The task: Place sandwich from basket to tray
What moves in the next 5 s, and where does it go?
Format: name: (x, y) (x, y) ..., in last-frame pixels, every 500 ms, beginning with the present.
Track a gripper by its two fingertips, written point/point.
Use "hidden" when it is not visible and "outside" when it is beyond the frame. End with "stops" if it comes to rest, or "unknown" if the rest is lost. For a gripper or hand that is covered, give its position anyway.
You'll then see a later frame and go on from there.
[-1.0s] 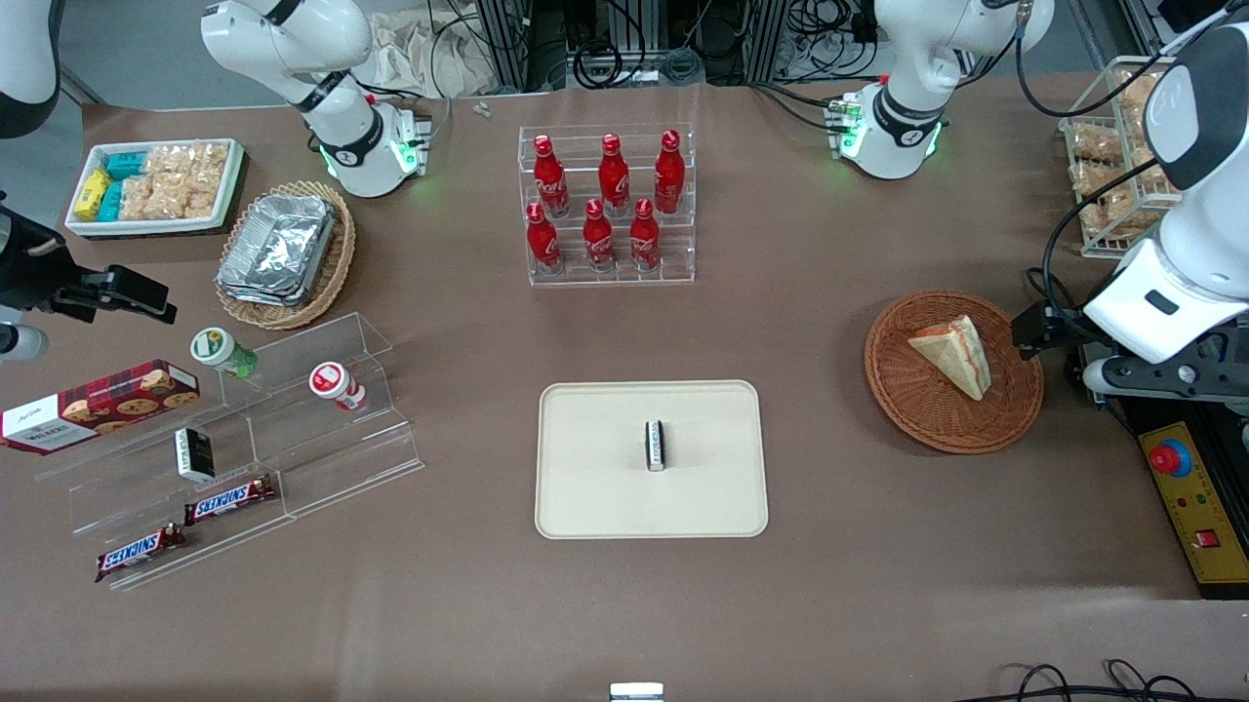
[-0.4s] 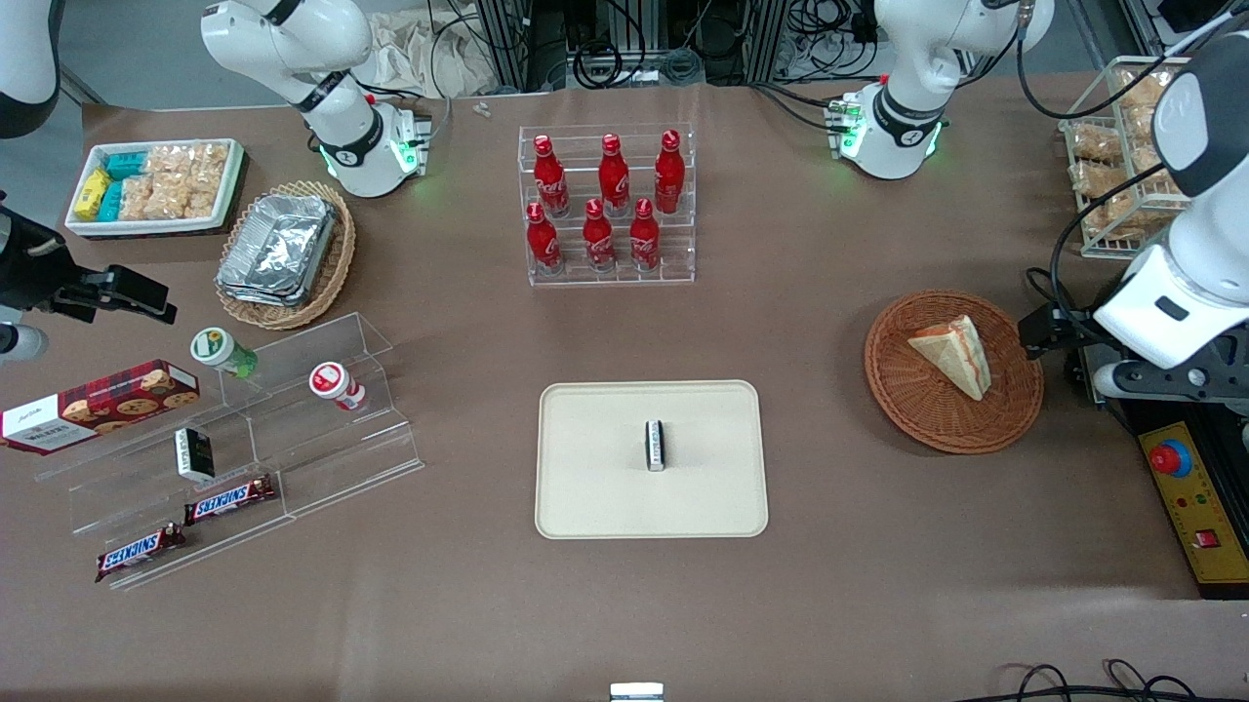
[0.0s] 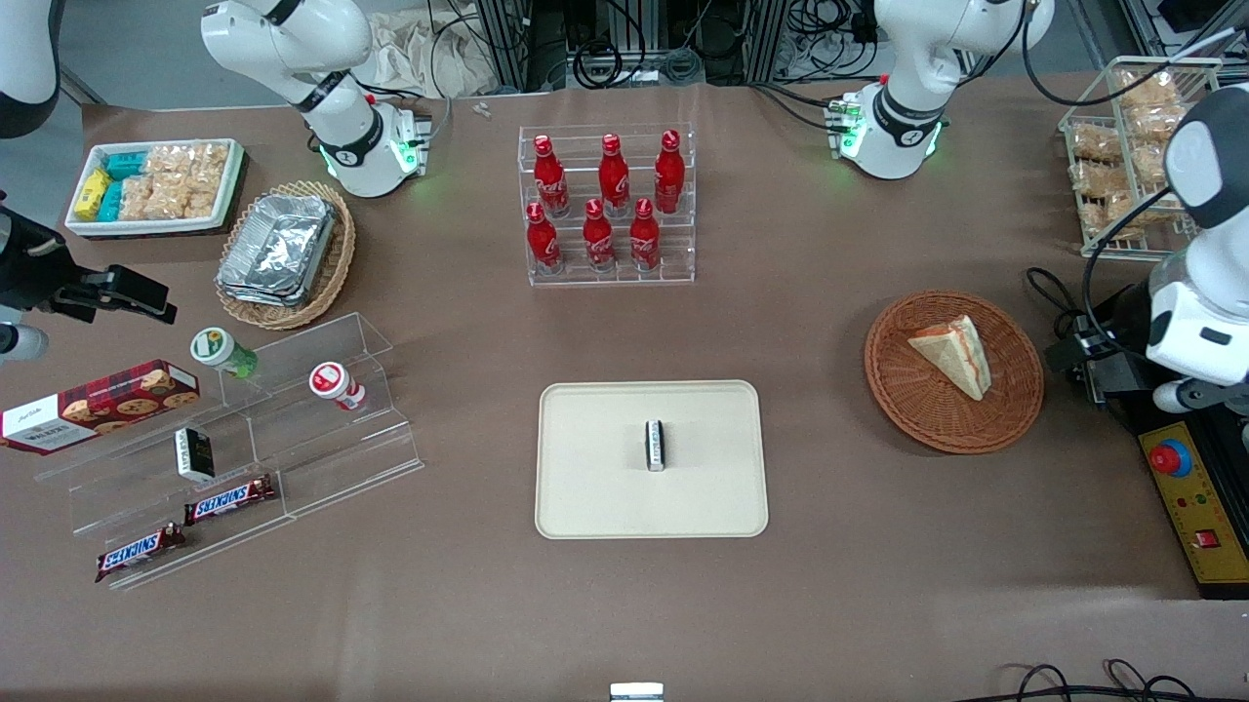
triangular wrapped sandwich: (954, 355) (954, 355) (954, 355) (954, 355) (954, 355) (954, 355) (954, 355) (957, 350) (997, 336) (897, 348) hidden
gripper: (1051, 368)/(1116, 344) (991, 368)/(1034, 335) (968, 362)/(1005, 328) (948, 356)/(982, 324) (946, 356)/(979, 324) (947, 358)/(980, 326) (946, 357)/(968, 335) (948, 351)/(957, 343) (991, 333)/(1001, 326) (895, 320)/(909, 317) (767, 385)/(781, 385)

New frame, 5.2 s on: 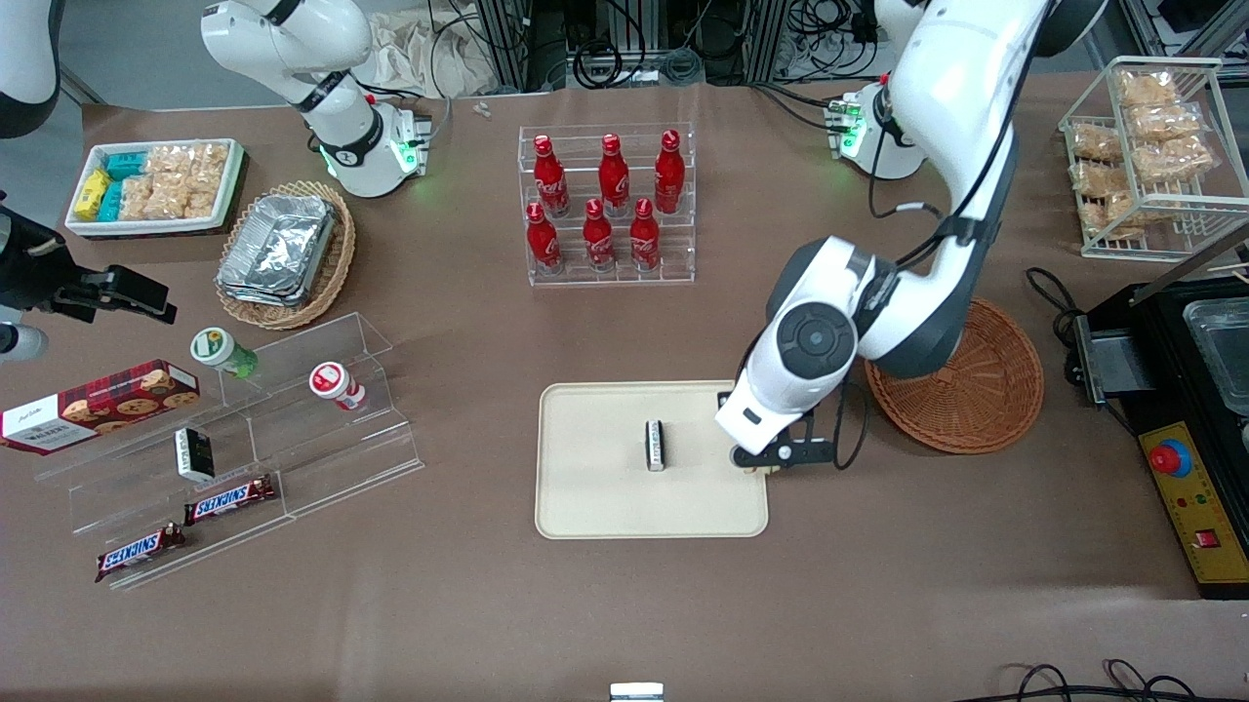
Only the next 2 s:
gripper: (751, 411)/(764, 410) (724, 452)/(735, 451) (710, 465)/(743, 463) (740, 461)/(800, 455) (883, 400)/(953, 393)

